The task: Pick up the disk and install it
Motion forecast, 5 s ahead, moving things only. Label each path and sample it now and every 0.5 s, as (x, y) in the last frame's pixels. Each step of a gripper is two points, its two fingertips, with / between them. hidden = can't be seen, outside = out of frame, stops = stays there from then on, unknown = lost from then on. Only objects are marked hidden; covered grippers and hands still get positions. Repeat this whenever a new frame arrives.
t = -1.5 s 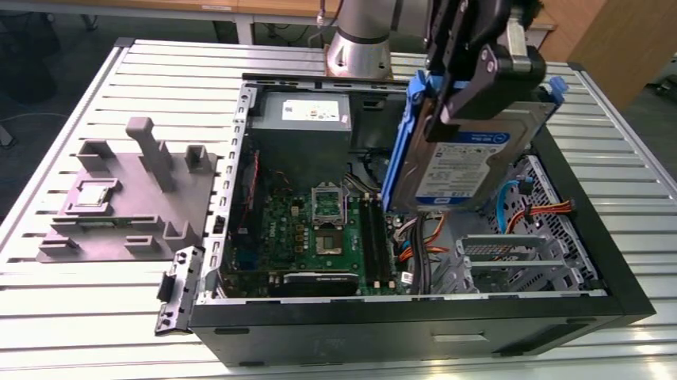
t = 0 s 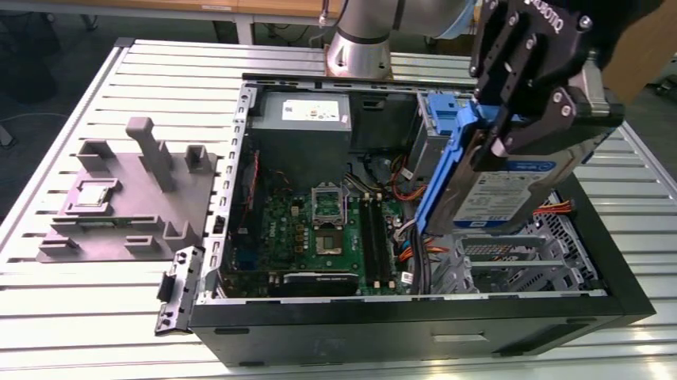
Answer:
hard drive in blue caddy: (506, 169) (517, 172) (528, 175) (536, 177) (545, 179) (554, 180) (556, 186) (556, 189) (556, 192) stops
gripper: (475, 139)/(485, 164) (488, 142)/(499, 167) (501, 144)/(513, 169) (509, 147)/(521, 171) (519, 149)/(531, 173) (528, 151)/(541, 175) (530, 157)/(543, 181) (532, 161)/(544, 186) (532, 163)/(545, 188) (532, 166)/(545, 191) (532, 169)/(545, 194)

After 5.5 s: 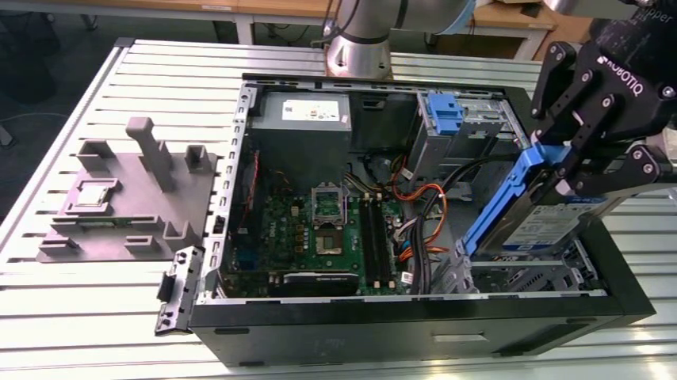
hard drive in blue caddy: (556, 199) (556, 201) (556, 202) (556, 203) (550, 210) (524, 240) (497, 270) stops
gripper: (531, 172)/(544, 197) (529, 175)/(542, 200) (528, 176)/(541, 201) (528, 176)/(541, 201) (528, 176)/(541, 202) (526, 170)/(545, 207) (523, 173)/(542, 210) (520, 182)/(535, 215) (519, 198)/(525, 211) (517, 210)/(517, 210) (513, 215)/(513, 215)

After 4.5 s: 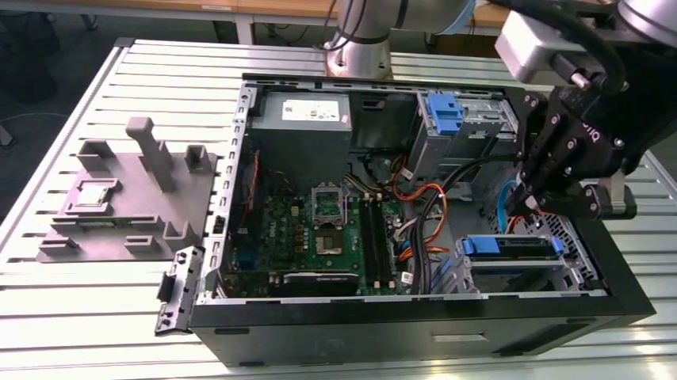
gripper: (517, 210)/(517, 210) (513, 215)/(513, 215) (509, 220)/(509, 220) (505, 225)/(505, 225) (504, 226)/(504, 226) (504, 226)/(504, 226) (504, 226)/(504, 226) (504, 227)/(504, 227) (507, 226)/(507, 227) (517, 224)/(517, 224) (528, 222)/(528, 222)

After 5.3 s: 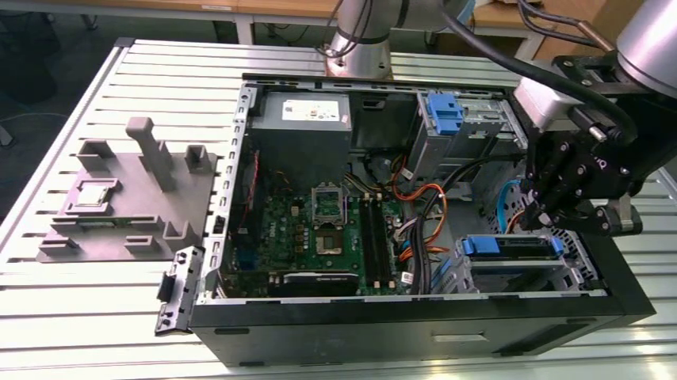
gripper: (531, 224)/(531, 224) (534, 225)/(534, 225) (539, 225)/(539, 225) (542, 224)/(543, 224) (550, 226)/(550, 226) (551, 225)/(551, 225) (552, 221)/(552, 221) (553, 213)/(553, 214) (557, 209)/(557, 209) (560, 207)/(563, 211) (560, 207)/(566, 213)

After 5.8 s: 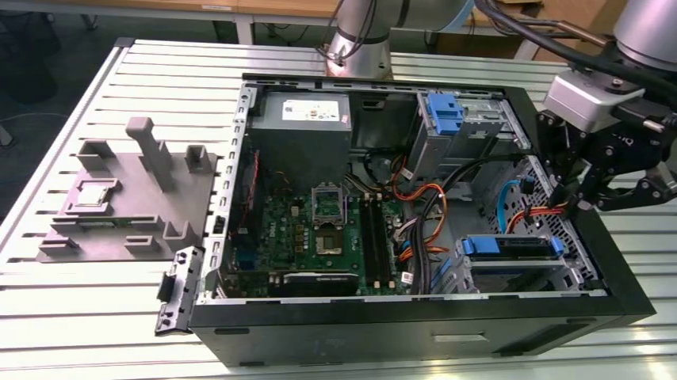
gripper: (558, 204)/(570, 214) (559, 204)/(571, 214) (565, 205)/(578, 214) (570, 203)/(583, 212) (570, 200)/(589, 213) (569, 199)/(589, 212) stops

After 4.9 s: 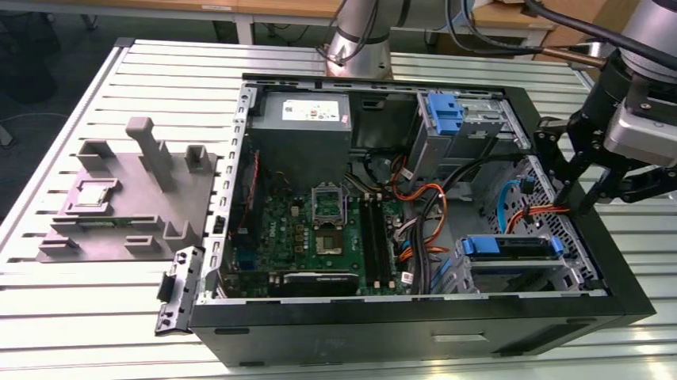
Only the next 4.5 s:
gripper: (563, 201)/(585, 209) (563, 202)/(586, 209) (567, 203)/(581, 208) (570, 204)/(579, 207) (572, 203)/(579, 205) (573, 202)/(580, 204) (572, 202)/(579, 204) (563, 202)/(570, 204) stops

